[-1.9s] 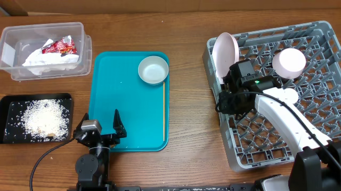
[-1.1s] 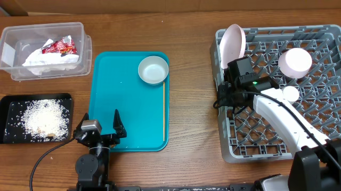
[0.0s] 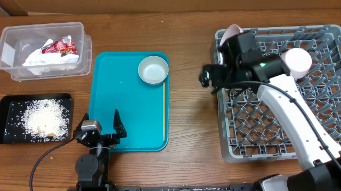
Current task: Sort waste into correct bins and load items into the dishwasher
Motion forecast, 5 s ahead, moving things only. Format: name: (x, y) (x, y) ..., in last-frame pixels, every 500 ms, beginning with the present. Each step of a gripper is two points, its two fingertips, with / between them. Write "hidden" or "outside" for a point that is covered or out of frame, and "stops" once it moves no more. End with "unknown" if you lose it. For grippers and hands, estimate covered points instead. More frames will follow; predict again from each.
pale grey bowl: (153, 70) (153, 70) (153, 70) (153, 70) (153, 70) (154, 70) (153, 75) (154, 77) (159, 73) (182, 73) (274, 90)
wooden chopstick: (164, 111) (164, 111) (164, 111) (164, 111) (164, 111) (164, 112) (162, 115) (160, 118) stops
robot's right gripper: (198, 77)/(223, 77) (165, 56)/(188, 50) (140, 74)/(163, 65) (136, 91)/(156, 78) (143, 87)/(162, 72) (144, 92)/(162, 78) (139, 99)/(150, 89) (145, 96)/(151, 90) (146, 90)/(147, 90) (161, 74)/(162, 74) (277, 68)/(278, 69)

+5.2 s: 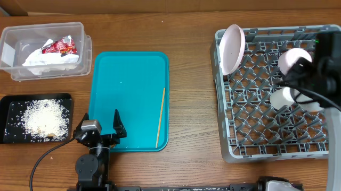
pale grey bowl: (311, 97) (318, 86) (324, 79) (323, 87) (320, 91) (316, 93) (320, 100) (322, 111) (321, 115) stops
robot's right gripper: (298, 78)/(298, 78) (333, 69)/(333, 69) (330, 71)/(330, 71) (334, 85)/(334, 85) (324, 79)/(324, 80) (324, 84)/(324, 84) outside/(340, 98) outside (325, 84)/(329, 93) (232, 72)/(241, 73) (169, 98)/(180, 97)

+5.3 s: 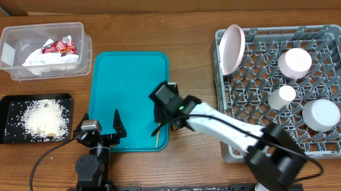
wooden chopstick: (160, 118) (160, 118) (160, 117) (159, 117) (159, 117) (159, 115) (159, 114) (210, 91) (235, 96) hidden hidden
robot's right gripper: (158, 113)/(168, 113) (156, 119)/(164, 118) (154, 118)/(163, 118) (158, 117)/(161, 117) (159, 115)/(164, 115) (162, 113)/(162, 113) (160, 113)/(160, 113) (210, 73)/(210, 73) (240, 91)/(240, 91) (239, 96)/(239, 96) (235, 96)/(235, 96)

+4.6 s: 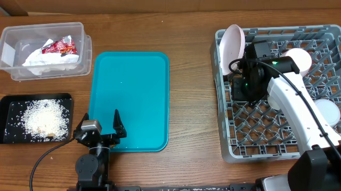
robot's right gripper: (238, 96)/(238, 96) (235, 94)/(236, 94) (258, 105)/(260, 106) (244, 114)/(269, 127) (244, 114)/(268, 128) (242, 105)/(265, 116) (240, 108)/(260, 110) (243, 108)/(267, 106) (254, 106)/(281, 107) stops

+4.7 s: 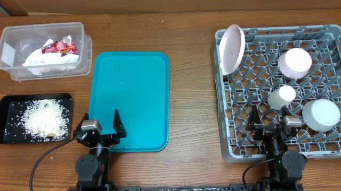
robot's left gripper: (88, 114)/(116, 110) (88, 114)/(116, 110) (88, 114)/(116, 110) (88, 114)/(116, 110) (88, 114)/(116, 110) (122, 108)/(140, 120) (105, 117)/(132, 117) (82, 148)/(105, 125) (88, 147)/(105, 125) (99, 142)/(110, 128) (102, 143)/(112, 131)

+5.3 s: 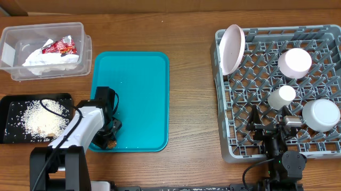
brown food scrap: (109, 142) (112, 139) (112, 136) (89, 109) (57, 107) hidden hidden (48, 108) stops
robot's left gripper: (103, 145)/(112, 133) (105, 140)/(111, 132) (106, 137)/(109, 132) (80, 109)/(83, 103) (38, 115)/(39, 107) (52, 120)/(59, 94) (72, 122)/(83, 97) (88, 151)/(101, 126) (85, 159)/(101, 135) (118, 120)/(139, 118) (111, 119)/(134, 119)

